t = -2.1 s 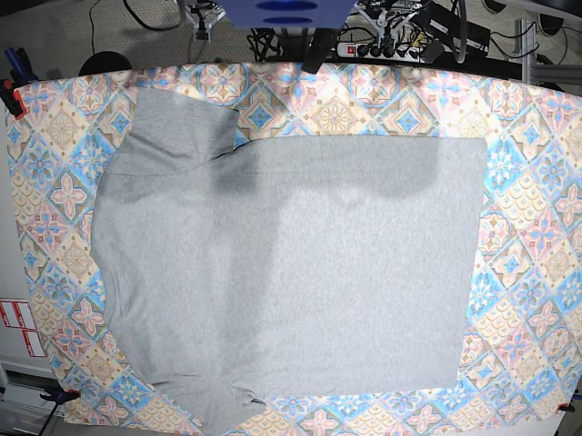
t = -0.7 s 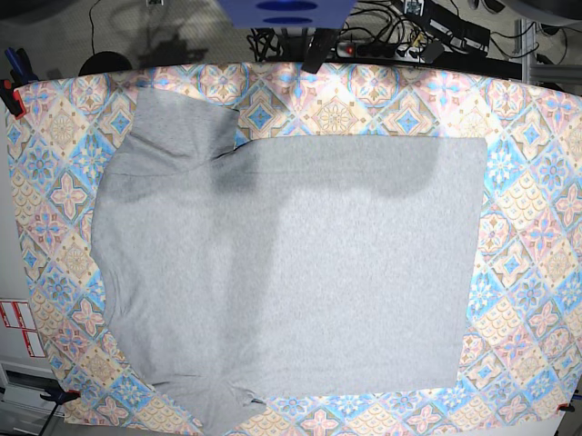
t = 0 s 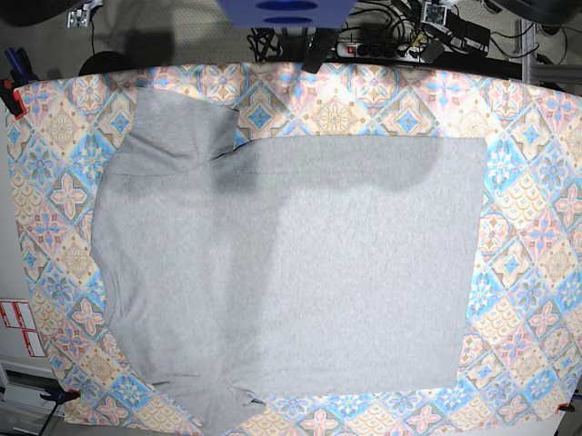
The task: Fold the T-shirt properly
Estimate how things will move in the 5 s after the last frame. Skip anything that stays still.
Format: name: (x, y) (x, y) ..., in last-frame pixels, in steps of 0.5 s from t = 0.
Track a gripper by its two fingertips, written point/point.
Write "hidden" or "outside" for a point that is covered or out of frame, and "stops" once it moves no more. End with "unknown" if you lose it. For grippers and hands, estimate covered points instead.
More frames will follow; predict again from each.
grey T-shirt: (277, 258) (277, 258) (277, 258) (277, 258) (277, 258) (279, 256) (280, 254) (281, 252) (282, 251) (283, 247) (282, 241)
robot's left gripper: (417, 21)/(416, 21) (443, 81)/(432, 82) (480, 127)/(474, 134) (472, 129)/(466, 143) (468, 144)/(464, 158) (442, 147)/(442, 148) (445, 134)/(445, 135) stops
robot's right gripper: (88, 13)/(88, 13) (79, 66)/(78, 66) (94, 82)/(94, 82) (94, 83)/(93, 83) (94, 84)/(94, 84) (118, 85)/(112, 85) (149, 121)/(137, 117) (153, 115)/(141, 110) (151, 106)/(136, 97) (164, 105)/(148, 99) (158, 99)/(157, 99)

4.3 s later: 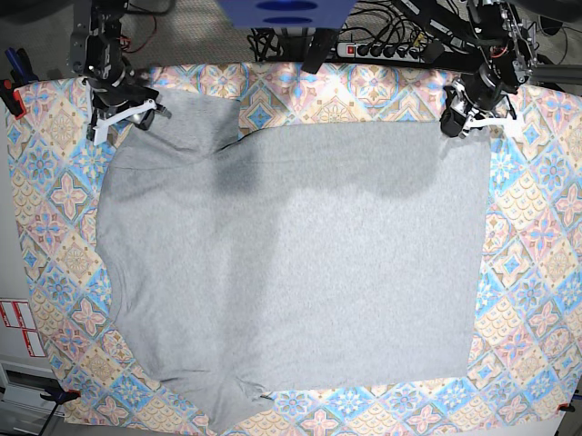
grey T-shirt: (283, 250) (282, 243) (282, 237) (282, 233) (282, 233) (282, 233) (279, 224) (279, 226) (279, 243) (279, 257) (283, 263)
robot's left gripper: (445, 133)/(444, 134) (445, 133)/(444, 134) (444, 123)/(444, 124) (445, 110)/(444, 110) (444, 110)/(444, 110) (444, 110)/(444, 111) (444, 106)/(444, 106) (452, 106)/(452, 107) (454, 165)/(453, 166) (441, 212)/(440, 213) (441, 223)/(440, 223)
robot's right gripper: (162, 108)/(146, 101) (160, 101)/(154, 98) (165, 75)/(164, 75) (147, 67)/(147, 67) (164, 79)/(152, 72) (163, 75)/(158, 71) (150, 54)/(150, 53) (143, 68)/(143, 68) (143, 159)/(143, 159) (143, 199)/(143, 199) (146, 235)/(145, 235)

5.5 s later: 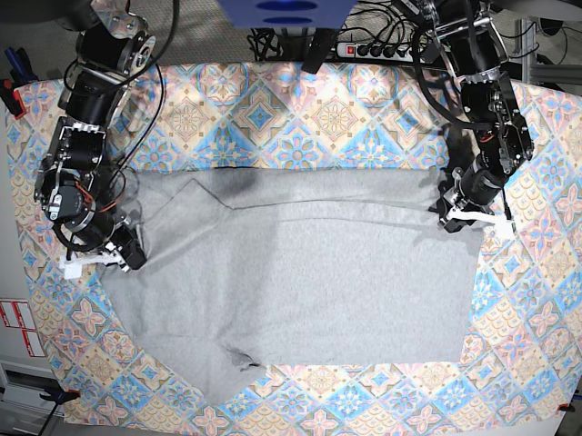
grey T-shirt: (285, 268) (285, 268) (285, 268) (285, 268) (285, 268) (285, 268) (284, 263) (280, 238) (277, 192) (277, 183) (276, 179)
robot's left gripper: (444, 227)/(443, 227) (448, 218)/(436, 228) (446, 177)/(432, 189) (456, 168)/(446, 182) (446, 189)/(445, 190) (445, 188)/(444, 189) (444, 188)/(444, 189) (451, 166)/(450, 167) (455, 106)/(454, 107) (458, 92)/(451, 98) (475, 66)/(462, 81)
robot's right gripper: (148, 255)/(148, 255) (151, 243)/(145, 234) (133, 204)/(127, 197) (136, 192)/(129, 186) (140, 169)/(133, 163) (150, 156)/(143, 146) (155, 186)/(145, 170) (141, 156)/(141, 155) (128, 96)/(128, 95) (130, 84)/(125, 77) (106, 77)/(101, 67)

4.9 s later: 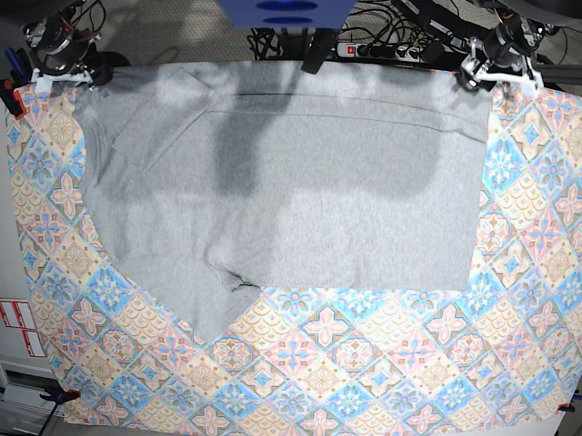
robot's left gripper: (474, 71)/(460, 86) (480, 92)/(466, 107) (514, 194)/(496, 207) (501, 246)/(482, 260) (477, 250)/(457, 263) (449, 257)/(438, 263) (440, 252)/(439, 252) (450, 234)/(448, 235) (453, 232)/(452, 232) stops
robot's right gripper: (114, 75)/(110, 65) (86, 102)/(83, 92) (117, 181)/(110, 173) (136, 220)/(127, 213) (139, 218)/(130, 211) (140, 218)/(131, 211) (135, 243)/(127, 235) (136, 253)/(118, 242) (114, 236)/(92, 232) (141, 231)/(127, 231) (121, 226)/(120, 225)

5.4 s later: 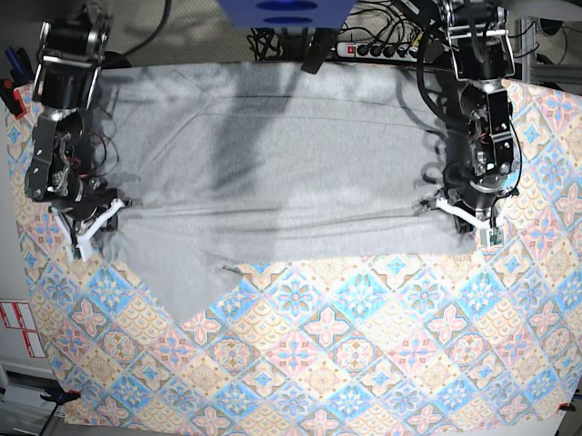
grey T-shirt: (275, 165) (280, 145) (277, 137) (273, 134) (273, 134) (273, 134) (273, 134) (273, 134) (273, 133) (276, 130) (279, 126)
robot's left gripper: (460, 224)/(459, 224) (488, 191)/(487, 191) (483, 162)/(481, 162) (468, 139)/(467, 139) (471, 129)/(457, 133) (463, 128)/(450, 132) stops
robot's right gripper: (116, 213)/(115, 213) (117, 189)/(116, 189) (112, 170)/(111, 170) (114, 160)/(114, 160) (110, 162)/(97, 160) (161, 223)/(146, 226) (155, 227)/(138, 231) (172, 219)/(155, 223) (182, 209)/(181, 209) (159, 178)/(158, 179) (142, 129)/(141, 129)

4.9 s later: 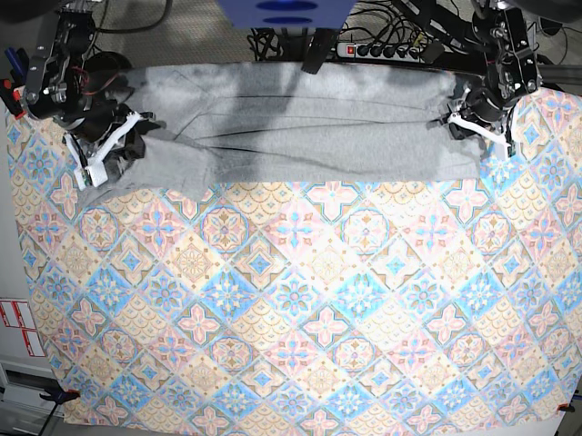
grey T-shirt: (279, 126) (279, 126) (280, 125) (281, 125) (281, 125) (280, 125) (291, 128) (306, 132) (298, 132) (292, 131) (289, 131)
robot's left gripper: (464, 128)/(450, 132) (464, 128)/(450, 132) (482, 130)/(466, 134) (509, 142)/(478, 144) (481, 139)/(450, 138) (470, 126)/(448, 126) (457, 134)/(453, 134) (522, 169)/(518, 170) (432, 154)/(427, 153) (368, 142)/(363, 141) (349, 138)/(338, 134)
robot's right gripper: (142, 142)/(141, 142) (141, 113)/(138, 113) (134, 127)/(118, 128) (152, 139)/(137, 142) (152, 141)/(137, 144) (152, 142)/(136, 144) (152, 142)/(136, 144) (152, 141)/(137, 144) (150, 142)/(134, 144) (100, 149)/(84, 150) (96, 148)/(81, 148)

